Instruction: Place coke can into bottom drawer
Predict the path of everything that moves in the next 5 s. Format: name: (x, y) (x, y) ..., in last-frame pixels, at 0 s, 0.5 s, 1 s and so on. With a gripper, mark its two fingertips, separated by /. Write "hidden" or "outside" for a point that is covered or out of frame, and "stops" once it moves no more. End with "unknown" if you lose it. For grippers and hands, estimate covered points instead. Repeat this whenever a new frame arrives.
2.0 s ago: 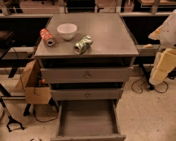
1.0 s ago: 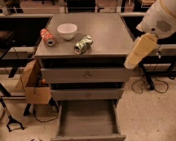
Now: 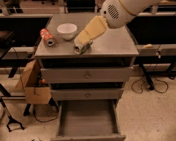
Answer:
robot gripper with yellow fingers: (77, 42)/(106, 21) (67, 40)/(99, 22) (57, 39)/(92, 24) (35, 38)/(74, 31) (24, 40)/(62, 35) (19, 42)/(57, 37) (20, 41)/(57, 36) (22, 40)/(58, 36) (25, 39)/(59, 35) (26, 38)/(59, 35) (25, 38)/(57, 35)

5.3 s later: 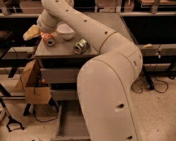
red coke can: (48, 37) (48, 37) (47, 37) (45, 37) (44, 38) (45, 37) (47, 35) (48, 32) (46, 31) (44, 33) (43, 37)
robot gripper with yellow fingers: (25, 38)/(56, 35) (24, 39)/(55, 35) (25, 41)/(54, 36) (31, 43)/(52, 38) (35, 43)/(50, 41) (37, 43)/(50, 41) (39, 41)/(53, 39) (41, 39)/(56, 35) (41, 40)/(54, 33) (39, 43)/(51, 33) (39, 48)/(50, 37)

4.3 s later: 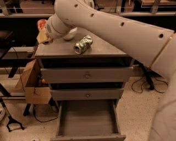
red coke can: (45, 32) (44, 36) (42, 40) (43, 49) (51, 72) (61, 88) (63, 95) (64, 100) (72, 110) (79, 119) (83, 121)
robot gripper with yellow fingers: (39, 42)/(51, 32) (39, 46)/(50, 35) (38, 51)/(49, 39) (40, 61)/(49, 49) (52, 83)/(58, 72) (62, 98)/(66, 89) (64, 104)/(68, 95) (65, 109)/(69, 101) (72, 118)/(76, 111) (78, 127)/(82, 119) (81, 128)/(84, 121)

